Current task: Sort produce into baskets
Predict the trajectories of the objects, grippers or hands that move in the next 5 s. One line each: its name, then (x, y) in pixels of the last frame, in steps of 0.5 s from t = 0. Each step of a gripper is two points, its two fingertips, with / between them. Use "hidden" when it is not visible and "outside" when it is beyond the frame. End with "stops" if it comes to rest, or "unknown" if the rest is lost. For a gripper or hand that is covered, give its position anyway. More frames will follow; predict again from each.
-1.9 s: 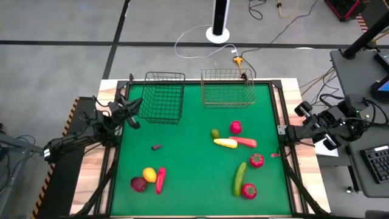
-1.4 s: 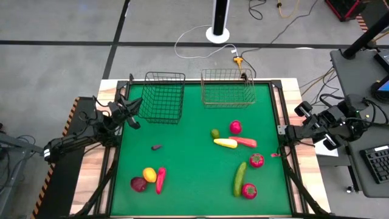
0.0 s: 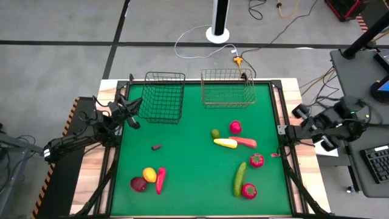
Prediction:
robot's left gripper: (143, 99)/(143, 99) (143, 99)/(143, 99) (143, 99)/(143, 99) (139, 108)/(139, 108) (154, 123)/(154, 123) (160, 130)/(160, 130) (169, 126)/(169, 126) (181, 124)/(181, 124) (184, 123)/(184, 123) (196, 122)/(196, 122) (238, 117)/(238, 117)
robot's right gripper: (290, 141)/(289, 140) (269, 147)/(268, 146) (256, 145)/(255, 144) (256, 139)/(255, 138) (241, 142)/(241, 141) (238, 146)/(238, 145) (232, 147)/(232, 146) (226, 149)/(226, 148) (227, 148)/(227, 147) (224, 147)/(224, 146) (223, 147)/(223, 146)

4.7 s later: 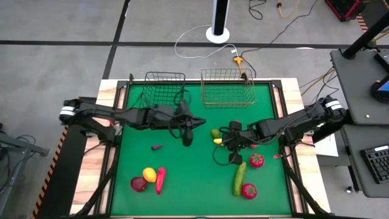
robot's left gripper: (208, 121)/(208, 121) (255, 117)/(255, 117) (205, 116)/(205, 116) (183, 114)/(183, 114) (190, 114)/(190, 114) (199, 107)/(199, 107) (203, 109)/(203, 109) (183, 129)/(183, 129) (185, 147)/(185, 147) (173, 139)/(173, 139) (168, 130)/(168, 130)
robot's right gripper: (223, 147)/(223, 146) (226, 145)/(226, 144) (232, 143)/(232, 142) (231, 143)/(231, 142) (230, 143)/(231, 142) (230, 143)/(230, 142) (229, 143)/(229, 142) (229, 143)/(229, 142) (225, 144)/(226, 142) (220, 144)/(220, 143) (227, 142)/(227, 140)

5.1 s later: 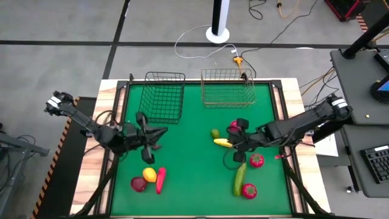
yellow corn cob: (226, 143) (226, 143) (226, 143) (225, 144) (216, 119) (222, 86) (229, 85) hidden hidden (229, 91) (229, 91)
robot's left gripper: (166, 128)/(166, 128) (160, 123)/(160, 123) (162, 122)/(162, 122) (163, 123)/(163, 123) (164, 125)/(164, 125) (165, 126)/(165, 126) (168, 129)/(168, 129) (171, 132)/(171, 132) (175, 136)/(175, 136) (172, 157)/(172, 157) (160, 153)/(161, 155)
robot's right gripper: (227, 142)/(227, 141) (224, 147)/(225, 142) (226, 148)/(227, 140) (226, 150)/(227, 144) (211, 116)/(213, 110) (230, 90)/(233, 86) (228, 88)/(234, 82) (220, 100)/(225, 92) (217, 134)/(218, 124) (216, 142)/(217, 131) (214, 142)/(215, 130)

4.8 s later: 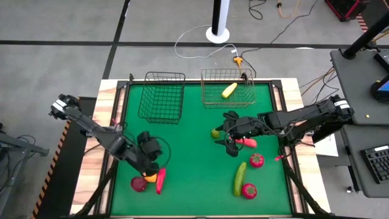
small purple eggplant: hidden hidden hidden hidden hidden hidden (167, 144) (174, 145) (177, 145) stops
robot's left gripper: (162, 153)/(162, 154) (157, 150)/(159, 155) (154, 144)/(157, 150) (154, 145)/(157, 150) (154, 145)/(155, 148) (158, 147)/(158, 149) (170, 140)/(171, 143) (176, 144)/(177, 147) (179, 144)/(180, 147) stops
robot's right gripper: (214, 142)/(215, 130) (214, 142)/(215, 130) (214, 142)/(215, 130) (214, 142)/(215, 130) (214, 142)/(215, 130) (214, 142)/(215, 130) (208, 142)/(208, 129) (209, 143)/(207, 130) (191, 152)/(188, 138) (180, 153)/(178, 140) (179, 151)/(178, 142)

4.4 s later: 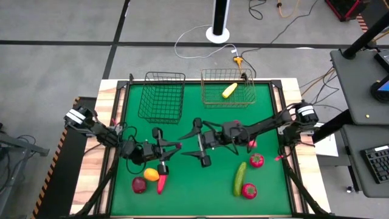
small purple eggplant: (177, 145) (178, 146) (178, 146) (179, 146) (181, 146) (196, 110) hidden hidden hidden hidden hidden
robot's left gripper: (180, 144)/(180, 147) (180, 145)/(180, 148) (180, 145)/(180, 148) (180, 144)/(180, 148) (179, 139)/(182, 149) (175, 134)/(180, 143) (173, 132)/(179, 141) (173, 132)/(179, 141) (173, 130)/(179, 139) stops
robot's right gripper: (181, 153)/(179, 140) (179, 152)/(177, 142) (179, 149)/(178, 144) (179, 147)/(178, 146) (179, 146)/(179, 144) (193, 107)/(193, 106) (218, 86)/(219, 85) (232, 91)/(232, 90) (234, 90)/(235, 89) (234, 94)/(234, 93) (232, 92)/(232, 92)

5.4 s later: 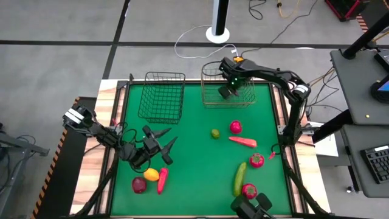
robot's left gripper: (172, 129)/(177, 136) (172, 129)/(177, 136) (172, 129)/(177, 136) (172, 129)/(177, 136) (172, 129)/(177, 136) (172, 129)/(177, 136) (172, 129)/(177, 137) (178, 135)/(183, 143) (184, 150)/(186, 159) (176, 147)/(178, 155) (178, 145)/(179, 153)
robot's right gripper: (230, 90)/(231, 90) (222, 89)/(222, 88) (220, 89)/(220, 88) (221, 89)/(221, 88) (221, 89)/(221, 87) (220, 89)/(222, 85) (216, 93)/(217, 90) (217, 113)/(217, 109) (219, 126)/(220, 123) (216, 134)/(218, 130) (211, 137)/(216, 129)

